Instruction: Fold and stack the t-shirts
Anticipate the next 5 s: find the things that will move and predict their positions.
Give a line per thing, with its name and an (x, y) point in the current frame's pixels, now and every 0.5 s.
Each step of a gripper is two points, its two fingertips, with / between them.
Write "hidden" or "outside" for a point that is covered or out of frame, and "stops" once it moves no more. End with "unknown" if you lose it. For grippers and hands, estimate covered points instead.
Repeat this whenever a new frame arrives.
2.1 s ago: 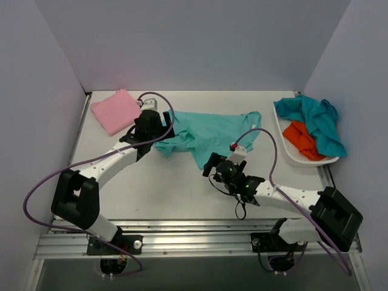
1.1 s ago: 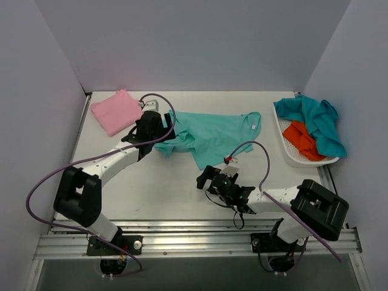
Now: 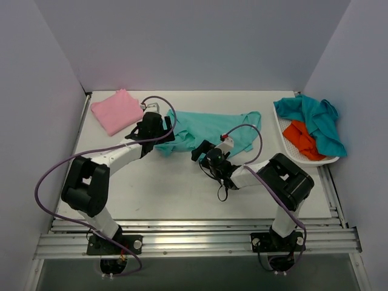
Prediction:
robot's left gripper: (154, 138)/(172, 134) (152, 135)/(169, 131) (174, 124)/(190, 123) (186, 133)/(202, 136) (176, 113)/(194, 116) (178, 128)/(196, 131) (181, 136)/(198, 139) (181, 139)/(197, 142) (182, 139)/(192, 140) (183, 135)/(186, 136) (185, 133)/(185, 133)
robot's right gripper: (194, 152)/(208, 159) (203, 158)/(204, 159) (208, 161)/(209, 161) (210, 159)/(211, 159) (210, 158)/(211, 159) (210, 158)/(211, 159) (210, 158)/(211, 158) (209, 157)/(210, 157) (209, 156)/(210, 156) stops

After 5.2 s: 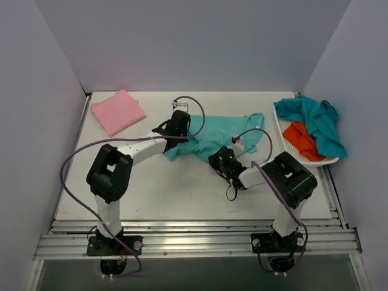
light teal t-shirt: (213, 136) (199, 149) (214, 159) (205, 163) (198, 159) (198, 149) (198, 145) stops
robot's left gripper: (182, 135)/(182, 135) (161, 114)/(161, 114) (114, 123)/(114, 123) (134, 89)/(134, 89) (149, 117)/(149, 117) (139, 91)/(152, 84) (119, 112)/(134, 101) (130, 154)/(146, 142) (129, 174)/(142, 162) (129, 170)/(136, 161) (134, 165)/(134, 165)
robot's right gripper: (210, 157)/(211, 157) (225, 148)/(227, 148) (301, 131)/(302, 132) (258, 91)/(260, 92) (238, 112)/(239, 113) (228, 80)/(245, 90) (232, 94)/(251, 104) (232, 150)/(251, 162) (240, 164)/(258, 178) (242, 160)/(261, 173) (229, 172)/(248, 182)

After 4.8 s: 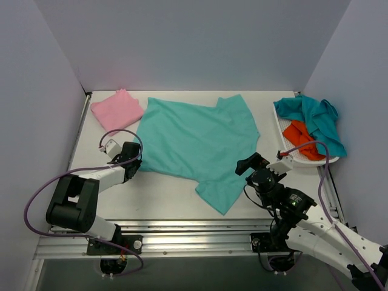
light teal t-shirt: (198, 145) (198, 145) (198, 145) (198, 145) (198, 145) (199, 145) (198, 145) (198, 140) (196, 134) stops
robot's left gripper: (134, 165)/(134, 165) (133, 162)/(133, 162) (133, 162)/(133, 162) (133, 161)/(133, 161) (134, 161)/(134, 161) (133, 160)/(133, 160) (131, 156)/(131, 156) (135, 147)/(135, 147) (133, 129)/(133, 129) (141, 124)/(141, 124) (145, 115)/(145, 115)
robot's right gripper: (238, 162)/(257, 174) (222, 188)/(241, 197) (219, 196)/(236, 205) (209, 194)/(226, 203) (225, 201)/(226, 202) (230, 202)/(231, 202) (239, 195)/(240, 196) (239, 170)/(240, 171) (238, 146)/(239, 147) (236, 127)/(237, 128) (240, 119)/(241, 120)

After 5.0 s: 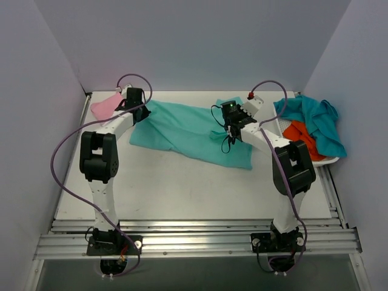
light teal t-shirt: (194, 132) (194, 132) (194, 132) (194, 132) (194, 132) (194, 132) (194, 132) (195, 132) (197, 132) (200, 135) (201, 146)
robot's left gripper: (145, 115)/(145, 115) (140, 124)/(154, 116) (129, 127)/(143, 116) (133, 154)/(147, 144) (134, 156)/(147, 147) (131, 153)/(142, 144) (132, 145)/(139, 138) (136, 142)/(136, 142) (135, 142)/(135, 142) (132, 152)/(132, 152) (136, 173)/(139, 170)
robot's right gripper: (240, 119)/(241, 120) (231, 115)/(247, 127) (241, 124)/(258, 138) (228, 161)/(247, 173) (228, 163)/(245, 175) (229, 159)/(246, 172) (233, 157)/(249, 169) (242, 163)/(244, 165) (247, 163)/(248, 164) (256, 161)/(257, 162) (258, 160)/(265, 168)

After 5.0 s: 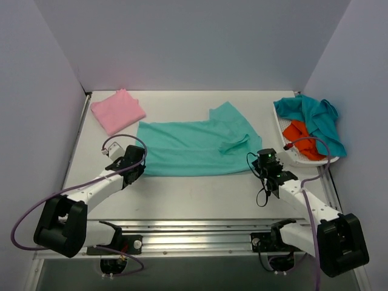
robot's left gripper: (137, 171)/(138, 170) (127, 164)/(141, 149) (126, 128)/(140, 115) (129, 127)/(142, 116) (131, 125)/(144, 115) (131, 125)/(143, 114) (131, 125)/(143, 115) (127, 129)/(139, 118) (132, 131)/(143, 121) (136, 128)/(144, 121) (140, 125)/(140, 125)
robot's right gripper: (258, 161)/(263, 167) (261, 146)/(275, 162) (235, 99)/(250, 110) (233, 101)/(247, 109) (229, 99)/(243, 107) (216, 100)/(229, 107) (225, 105)/(226, 106) (226, 106)/(227, 106) stops

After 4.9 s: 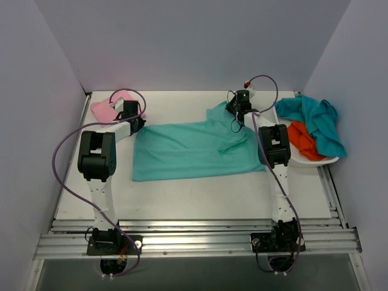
light teal t-shirt: (200, 147) (199, 146) (199, 145) (198, 148) (197, 153) (195, 158) (196, 161) stops
robot's left gripper: (140, 125)/(140, 125) (137, 121)/(137, 121) (136, 120)/(136, 120) (133, 127)/(133, 127) (130, 135)/(130, 135) (128, 143)/(128, 143) (127, 158)/(135, 151) (122, 167)/(132, 156) (116, 152)/(126, 140) (117, 147)/(127, 136) (119, 146)/(129, 135)
robot's right gripper: (228, 106)/(228, 106) (230, 107)/(231, 107) (232, 103)/(233, 104) (232, 111)/(233, 112) (241, 125)/(242, 125) (246, 140)/(247, 141) (249, 159)/(250, 160) (248, 161)/(257, 169) (235, 127)/(244, 136) (215, 135)/(225, 142) (221, 135)/(231, 143)

